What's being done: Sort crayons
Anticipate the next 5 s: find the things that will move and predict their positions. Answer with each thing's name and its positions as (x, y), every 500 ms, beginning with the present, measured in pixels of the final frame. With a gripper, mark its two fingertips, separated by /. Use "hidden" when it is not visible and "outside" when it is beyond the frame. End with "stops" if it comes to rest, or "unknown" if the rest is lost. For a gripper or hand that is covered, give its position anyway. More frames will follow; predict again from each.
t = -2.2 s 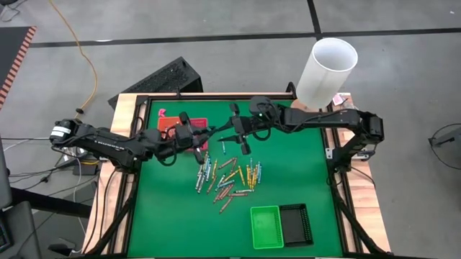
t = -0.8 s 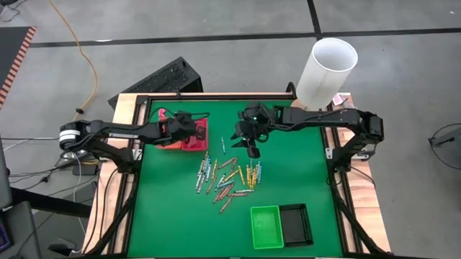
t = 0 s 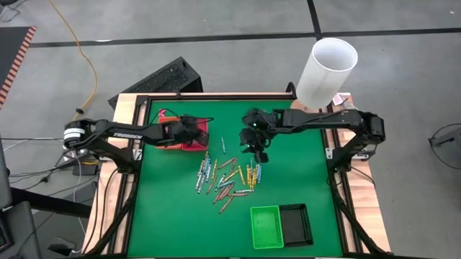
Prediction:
light blue crayon: (251, 165) (251, 165) (251, 165) (251, 165) hidden hidden hidden hidden hidden (239, 152) (231, 141)
yellow crayon: (254, 177) (254, 177) (254, 177) (254, 177) (254, 177) (254, 178) (254, 178) (259, 180) (263, 180) (266, 178) (267, 177)
yellow crayon: (256, 174) (256, 174) (256, 174) (256, 174) (256, 174) (256, 175) (256, 176) (261, 177) (265, 176) (268, 175) (269, 174)
light blue crayon: (259, 170) (259, 170) (259, 170) (259, 170) (259, 170) (259, 170) (259, 170) hidden hidden (272, 170) (272, 170)
blue crayon: (260, 174) (260, 174) (260, 174) (260, 174) (260, 174) (260, 174) (260, 174) (265, 175) (269, 175) (273, 174) (274, 174)
robot's right gripper: (245, 154)/(243, 147) (255, 147)/(258, 141) (267, 157)/(271, 154) (251, 155)/(255, 153) (247, 161)/(251, 158) (249, 160)/(253, 157) (248, 160)/(252, 158) (248, 162)/(252, 160) (248, 163)/(251, 162) (245, 160)/(245, 160) (231, 138)/(231, 138)

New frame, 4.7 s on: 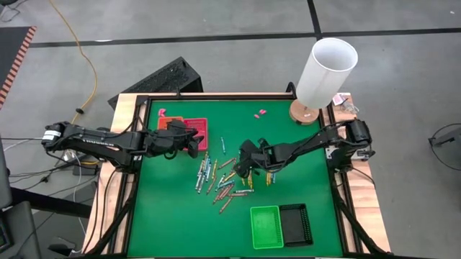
light blue crayon: (239, 152) (226, 135) (217, 141) (212, 143) (212, 142) hidden hidden hidden (208, 135) (203, 131) (202, 133)
robot's left gripper: (199, 132)/(204, 136) (210, 138)/(211, 146) (208, 142)/(207, 151) (208, 143)/(207, 152) (217, 144)/(216, 153) (225, 145)/(224, 155) (225, 146)/(225, 147) (224, 143)/(224, 143) (217, 132)/(217, 132) (201, 128)/(202, 128) (196, 129)/(199, 130)
robot's right gripper: (239, 153)/(239, 153) (228, 133)/(228, 133) (218, 139)/(218, 139) (215, 137)/(215, 137) (215, 139)/(215, 139) (214, 140)/(214, 140) (214, 140)/(214, 139) (214, 141)/(214, 137) stops

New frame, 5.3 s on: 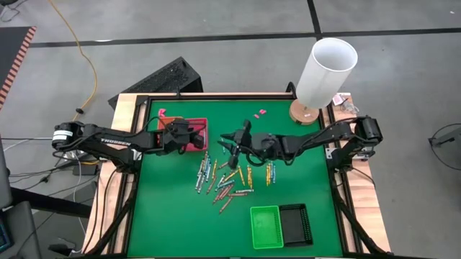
turquoise crayon: (223, 145) (223, 145) (223, 145) (223, 145) (222, 144) (222, 143) (220, 140) (219, 135) (219, 123) (225, 123) (222, 133)
robot's left gripper: (195, 128)/(200, 131) (198, 130)/(203, 132) (198, 130)/(204, 132) (198, 130)/(203, 132) (198, 130)/(203, 132) (198, 130)/(203, 132) (198, 130)/(203, 132) (203, 131)/(208, 134) (203, 128)/(207, 132) (206, 135)/(207, 142) (211, 140)/(210, 147)
robot's right gripper: (220, 138)/(223, 133) (225, 138)/(229, 135) (221, 143)/(224, 140) (220, 147)/(224, 144) (221, 148)/(224, 145) (223, 148)/(223, 148) (221, 148)/(221, 148) (220, 137)/(220, 137) (219, 122)/(219, 122) (230, 124)/(230, 124) (225, 136)/(225, 136)

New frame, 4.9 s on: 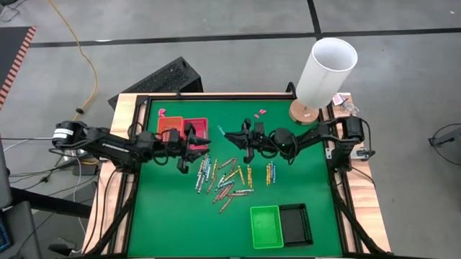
turquoise crayon: (223, 132) (221, 138) (218, 141) (214, 143) (211, 144) (212, 140) (209, 128) (203, 130) (204, 135) stops
robot's left gripper: (210, 142)/(209, 149) (210, 138)/(210, 145) (210, 138)/(210, 145) (210, 140)/(209, 147) (213, 140)/(213, 144) (214, 140)/(214, 140) (211, 128)/(211, 129) (201, 127)/(201, 127) (195, 127)/(200, 129) (210, 139)/(214, 145) (215, 143)/(218, 150)
robot's right gripper: (225, 134)/(225, 134) (224, 139)/(224, 139) (217, 144)/(217, 144) (215, 144)/(215, 144) (215, 144)/(215, 144) (214, 142)/(215, 141) (214, 142)/(215, 138) (214, 144)/(215, 140) (215, 146)/(216, 141) (216, 156)/(217, 151) (224, 185)/(223, 180)

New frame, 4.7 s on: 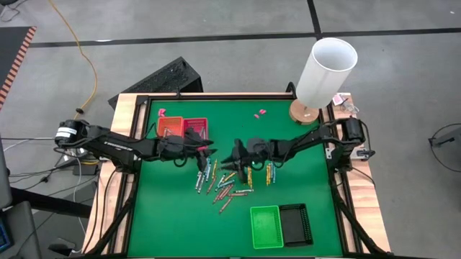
blue crayon: (226, 183) (226, 183) (226, 183) (226, 183) (226, 183) (225, 182) (222, 177) (217, 167) (211, 155) (208, 149) (208, 147)
light blue crayon: (220, 182) (220, 182) (220, 182) (219, 182) (216, 180) (214, 180) (212, 178) stops
robot's left gripper: (214, 142)/(217, 149) (215, 143)/(218, 149) (215, 142)/(218, 149) (215, 142)/(218, 149) (215, 142)/(219, 149) (215, 142)/(219, 149) (216, 139)/(219, 146) (211, 135)/(213, 142) (198, 138)/(197, 147) (194, 140)/(193, 148) (204, 142)/(204, 151)
robot's right gripper: (221, 171)/(220, 165) (225, 186)/(223, 181) (225, 184)/(223, 179) (222, 186)/(221, 181) (224, 188)/(223, 183) (224, 183)/(224, 180) (223, 177)/(223, 177) (214, 168)/(214, 168) (209, 155)/(209, 155) (211, 145)/(211, 145) (211, 146)/(211, 146)

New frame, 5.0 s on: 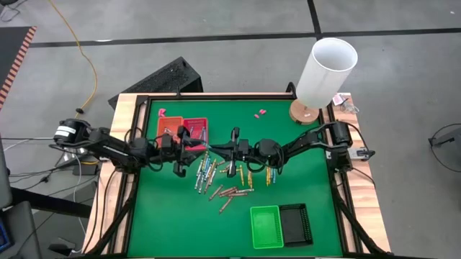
blue crayon: (208, 147) (207, 147) (208, 146) (210, 142) (204, 135) (201, 133) stops
yellow crayon: (267, 176) (267, 176) (267, 176) (267, 176) (267, 176) (267, 176) (267, 176) (267, 176) hidden hidden (258, 178)
yellow crayon: (269, 174) (269, 174) (269, 174) (269, 174) (269, 174) (269, 174) (269, 174) (269, 174) hidden hidden (260, 174)
robot's left gripper: (204, 142)/(204, 151) (212, 144)/(212, 152) (212, 144)/(212, 145) (211, 140)/(212, 140) (203, 127)/(203, 128) (198, 127)/(201, 129) (204, 133)/(209, 138) stops
robot's right gripper: (211, 146)/(211, 146) (210, 147)/(210, 147) (210, 147)/(210, 147) (208, 154)/(209, 147) (209, 156)/(211, 149) (210, 157)/(212, 151) (222, 156)/(225, 151) (268, 154)/(273, 151) (274, 169)/(279, 166) (274, 169)/(279, 166) (270, 177)/(274, 172)

